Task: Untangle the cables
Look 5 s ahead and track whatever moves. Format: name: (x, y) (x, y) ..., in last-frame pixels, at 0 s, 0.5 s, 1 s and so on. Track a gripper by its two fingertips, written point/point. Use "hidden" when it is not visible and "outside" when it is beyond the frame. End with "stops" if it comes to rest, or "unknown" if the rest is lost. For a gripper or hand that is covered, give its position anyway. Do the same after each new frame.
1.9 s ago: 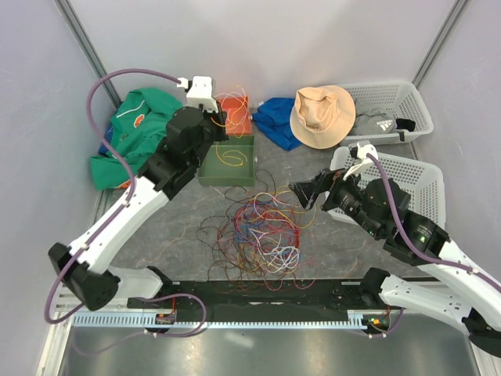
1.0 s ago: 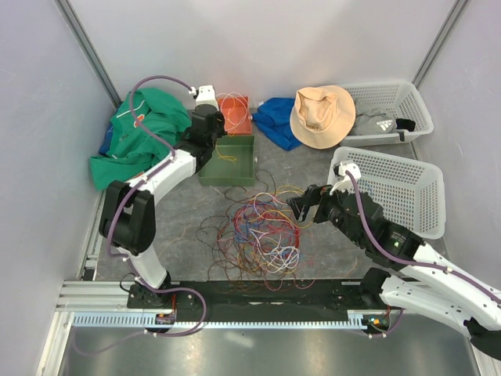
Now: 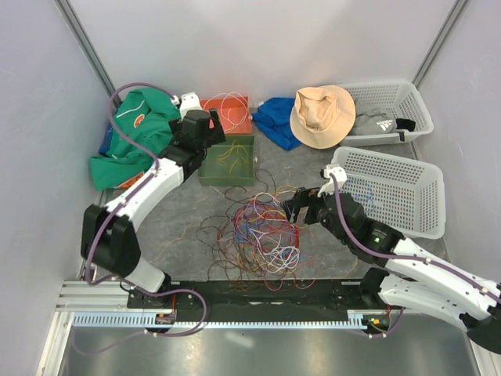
robot's left gripper: (192, 136)/(217, 129) (227, 186)/(252, 183) (223, 218)/(245, 215) (225, 225)/(247, 222) (207, 200)/(228, 196) (219, 189)/(242, 191) (248, 189)/(268, 198) (239, 192)/(262, 197) (238, 215)/(260, 222) (236, 198)/(259, 203) (253, 187)/(267, 206)
robot's right gripper: (282, 202)/(307, 198) (295, 202)/(320, 206) (288, 212)/(310, 215) (280, 217)/(286, 217) (286, 192)/(286, 192) (284, 190)/(284, 190) (285, 195)/(285, 195) (288, 198)/(288, 198) (290, 200)/(290, 200) (300, 204)/(300, 204) (298, 203)/(298, 203)

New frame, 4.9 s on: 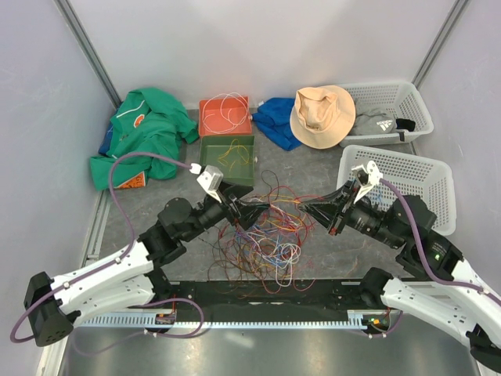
long yellow cable: (281, 214) (280, 212) (279, 209) (276, 200) (273, 197) (275, 199) (276, 201) (277, 204) (277, 204) (269, 196) (262, 183)
robot's left gripper: (253, 187)/(269, 203) (261, 187)/(273, 210) (275, 188)/(276, 189) (256, 170)/(256, 170) (253, 173)/(253, 173) (256, 180)/(256, 180) (260, 185)/(260, 185) (263, 188)/(263, 188) (264, 187)/(264, 187) (245, 180)/(245, 180) (235, 155)/(235, 155)
robot's right gripper: (299, 204)/(299, 204) (294, 202)/(294, 202) (294, 202)/(294, 202) (287, 208)/(303, 195) (300, 193)/(316, 182) (295, 177)/(304, 172) (283, 181)/(290, 174) (273, 183)/(282, 177) (293, 181)/(293, 181) (307, 188)/(307, 188) (306, 207)/(320, 206)

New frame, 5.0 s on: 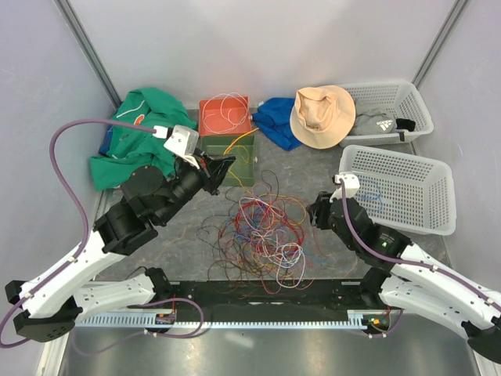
long yellow cable: (262, 183) (264, 178) (266, 171) (268, 164) (288, 177) (290, 174) (291, 176) (297, 178) (293, 165) (286, 156) (283, 126)
white cable: (276, 245) (276, 245) (276, 245) (276, 244) (279, 239) (279, 239) (279, 239) (279, 240) (277, 236) (277, 234) (282, 242)
robot's left gripper: (234, 155)/(234, 155) (246, 153)/(246, 153) (260, 143)/(260, 143) (259, 146)/(259, 146) (223, 172)/(248, 183) (244, 169)/(263, 185) (275, 168)/(289, 187) (288, 170)/(288, 170) (268, 120)/(268, 120) (278, 127)/(278, 127) (263, 86)/(263, 86)
robot's right gripper: (308, 207)/(319, 206) (285, 195)/(304, 184) (252, 201)/(269, 186) (255, 175)/(257, 175) (277, 143)/(277, 143) (283, 146)/(283, 146) (279, 153)/(279, 153) (274, 162)/(295, 155) (295, 191)/(319, 184) (260, 187)/(281, 177) (264, 218)/(282, 212)

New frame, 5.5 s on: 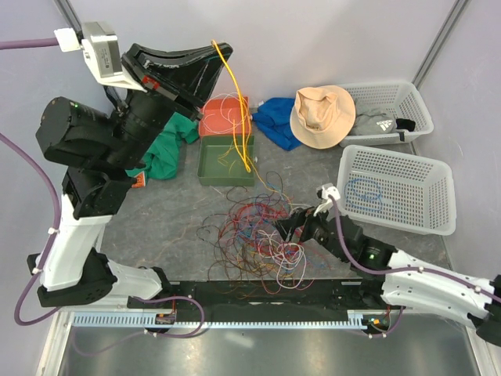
long yellow cable: (243, 129) (267, 125) (270, 136) (273, 148) (274, 160) (277, 168) (281, 178) (283, 192) (286, 184) (291, 182) (283, 154)
white cable: (284, 249) (288, 243) (289, 241) (290, 240) (291, 241) (292, 245) stops
robot's left gripper: (230, 45)/(230, 45) (258, 62)/(258, 62) (265, 70)/(265, 70) (245, 123)/(245, 123) (244, 165)/(265, 184) (267, 167)/(284, 191) (285, 171)/(287, 172) (282, 156)/(298, 175) (290, 157)/(290, 157) (293, 153)/(311, 172) (299, 156)/(299, 156)
robot's right gripper: (273, 221)/(293, 213) (263, 187)/(284, 173) (246, 178)/(258, 171) (270, 154)/(270, 154) (292, 152)/(292, 152) (282, 159)/(282, 159) (278, 163)/(278, 163) (279, 166)/(279, 166) (288, 164)/(288, 164) (287, 163)/(287, 163) (300, 166)/(318, 155)

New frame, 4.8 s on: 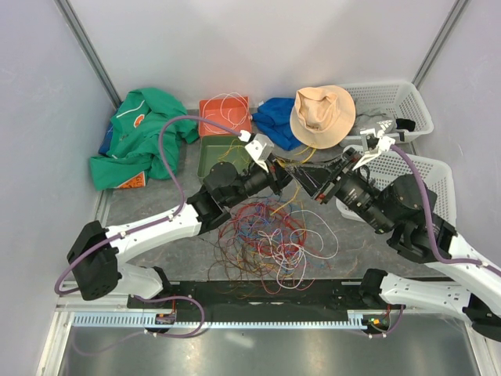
long yellow cable: (290, 173) (273, 124) (246, 98) (225, 84) (224, 106) (224, 129) (225, 146) (227, 152) (230, 158) stops
robot's left gripper: (305, 164)/(305, 164) (275, 100)/(275, 100) (213, 29)/(213, 29) (211, 39)/(211, 39) (211, 70)/(211, 70) (204, 78)/(204, 78) (218, 133)/(218, 133) (224, 144)/(224, 144) (216, 133)/(216, 133) (211, 155)/(223, 153) (221, 148)/(222, 148)
robot's right gripper: (289, 165)/(292, 162) (336, 166)/(355, 160) (323, 182)/(345, 180) (314, 192)/(337, 189) (311, 197)/(335, 194) (311, 200)/(335, 197) (309, 203)/(333, 200) (309, 203)/(333, 201) (308, 204)/(332, 202) stops

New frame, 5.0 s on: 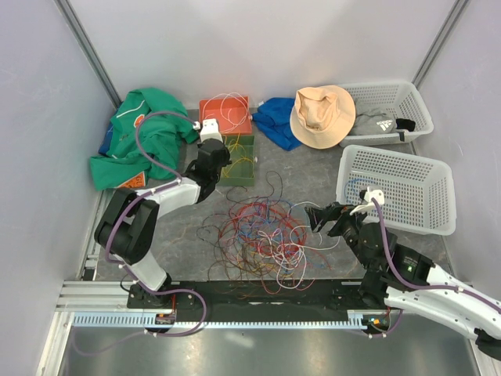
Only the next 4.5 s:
robot's left gripper: (221, 148)/(222, 148) (220, 144)/(220, 144) (213, 124)/(236, 122) (204, 137)/(223, 137) (212, 141)/(214, 141) (209, 132)/(209, 132) (207, 127)/(207, 127) (217, 145)/(217, 145) (220, 148)/(220, 148) (201, 137)/(225, 134)

